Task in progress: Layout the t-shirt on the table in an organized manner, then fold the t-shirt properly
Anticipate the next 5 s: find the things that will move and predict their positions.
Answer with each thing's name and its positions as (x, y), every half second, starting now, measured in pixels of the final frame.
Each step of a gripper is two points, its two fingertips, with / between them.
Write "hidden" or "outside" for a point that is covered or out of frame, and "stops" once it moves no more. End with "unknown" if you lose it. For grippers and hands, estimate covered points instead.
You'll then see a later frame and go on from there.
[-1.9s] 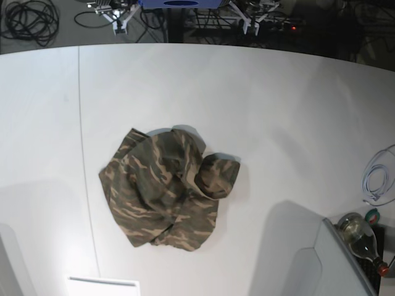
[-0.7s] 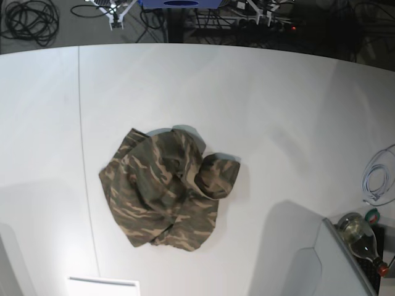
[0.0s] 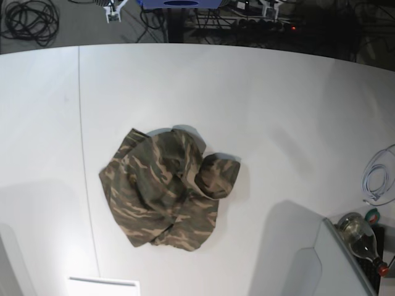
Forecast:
robot's left gripper: (264, 3)/(264, 3) (285, 6)/(285, 6) (303, 83)/(303, 83) (331, 116)/(317, 116) (305, 146)/(290, 144) (257, 181)/(242, 178) (230, 172)/(230, 172) (251, 163)/(251, 163) (240, 167)/(229, 155) (238, 193)/(226, 181) (227, 183)/(216, 171)
robot's right gripper: outside (98, 17)/(97, 17) (89, 103)/(88, 103) (195, 140)/(160, 152) (211, 151)/(181, 163) (190, 153)/(189, 154) (169, 162)/(168, 162) (152, 146)/(151, 146) stops

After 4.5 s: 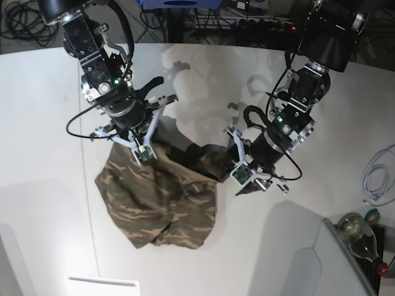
camouflage t-shirt: (162, 191) (161, 191) (160, 189) (159, 186) (159, 186) (158, 186) (158, 187) (162, 193) (167, 198) (164, 214) (158, 213)
robot's left gripper: (238, 193)/(226, 181) (227, 183)/(216, 171) (223, 177)/(222, 176) (239, 132)/(239, 132) (275, 174)/(252, 156) (235, 188)/(212, 162) (200, 157)/(198, 155) (226, 141)/(226, 140) (239, 162)/(238, 161) outside (235, 158)/(235, 157)
robot's right gripper: (149, 144)/(148, 144) (149, 146)/(148, 146) (148, 141)/(147, 141) (147, 126)/(146, 127) (147, 127)/(146, 127) (147, 127)/(146, 127) (146, 127)/(145, 128) (145, 119)/(144, 119) (132, 153)/(131, 153) outside (87, 181)/(86, 182)

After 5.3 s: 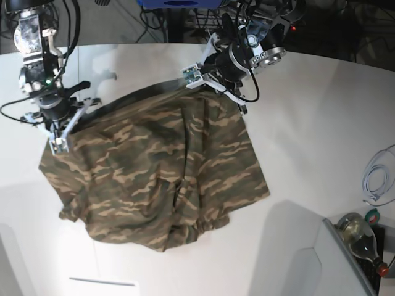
camouflage t-shirt: (154, 168) (144, 167) (144, 166) (142, 164) (132, 158) (121, 161) (119, 159) (117, 158) (113, 158) (108, 157) (110, 159)
robot's left gripper: (208, 90)/(208, 89) (231, 109)/(220, 84) (252, 166)/(251, 166) (248, 144)/(248, 144) (243, 118)/(242, 118) (344, 139)/(344, 139) (366, 99)/(366, 99) (335, 104)/(335, 104) (277, 152)/(245, 143) (209, 173)/(180, 170) (211, 180)/(183, 182)
robot's right gripper: (68, 136)/(67, 136) (42, 133)/(18, 131) (47, 140)/(22, 136) (94, 134)/(93, 134) (56, 151)/(55, 151) (165, 135)/(137, 147) (234, 86)/(211, 110) (203, 107)/(201, 109) (153, 94)/(152, 94) (128, 83)/(127, 84) (128, 83)/(127, 84)

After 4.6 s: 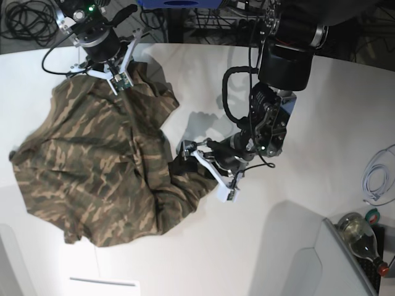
camouflage t-shirt: (107, 157) (111, 160) (116, 163) (122, 163) (131, 161) (139, 158) (139, 159) (135, 166) stops
robot's left gripper: (206, 175)/(176, 172) (210, 183)/(182, 186) (202, 184)/(201, 184) (260, 191)/(259, 191) (266, 155)/(265, 154) (318, 160)/(295, 154) (361, 114)/(339, 111) (352, 95)/(330, 88) (351, 102)/(329, 94) (351, 101)/(330, 93) (312, 97)/(291, 86)
robot's right gripper: (128, 83)/(127, 84) (126, 83)/(125, 84) (117, 81)/(116, 82) (74, 110)/(73, 110) (96, 93)/(79, 99) (66, 143)/(40, 145) (58, 150)/(57, 150) (38, 179)/(32, 178) (98, 132)/(68, 133) (91, 123)/(90, 123) (84, 97)/(83, 97)

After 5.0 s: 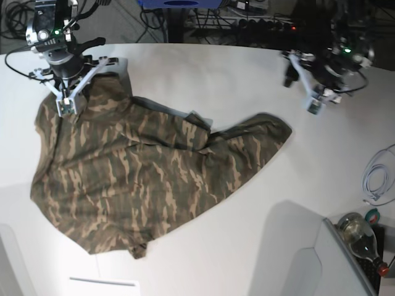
robot's left gripper: (312, 97)/(291, 86) (238, 91)/(223, 90) (206, 109)/(188, 103) (197, 111)/(192, 88) (185, 142)/(181, 119) (185, 156)/(180, 133) (195, 149)/(190, 126) (180, 141)/(176, 119) (174, 151)/(169, 128) (179, 145)/(174, 126) (271, 145)/(261, 136)
robot's right gripper: (84, 97)/(83, 97) (84, 95)/(83, 95) (84, 96)/(83, 96) (84, 98)/(83, 98) (84, 98)/(83, 98) (83, 101)/(82, 101) (82, 104)/(82, 104) (83, 104)/(82, 104) (83, 104)/(82, 104) (82, 107)/(81, 107) (82, 107)/(81, 107)

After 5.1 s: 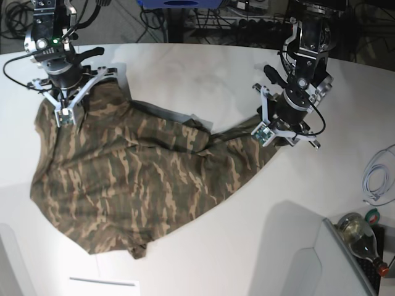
camouflage t-shirt: (136, 168) (136, 168) (135, 168) (133, 169) (130, 169) (127, 171) (125, 173) (120, 170) (127, 175) (130, 176) (133, 176)
robot's left gripper: (274, 144)/(264, 134) (265, 125)/(250, 103) (264, 146)/(250, 126) (276, 142)/(275, 141) (290, 136)/(289, 135) (256, 184)/(255, 183) (245, 200)/(244, 199) (256, 226)/(255, 224) (232, 202)/(231, 201) (242, 220)/(227, 197) (295, 172)/(266, 163)
robot's right gripper: (82, 107)/(81, 107) (82, 107)/(81, 107) (82, 107)/(81, 107) (65, 118)/(64, 118) (65, 102)/(65, 102) (36, 165)/(35, 165) (37, 142)/(37, 142) (26, 102)/(25, 103) (35, 112)/(34, 112) (38, 108)/(38, 108) (43, 105)/(42, 105)

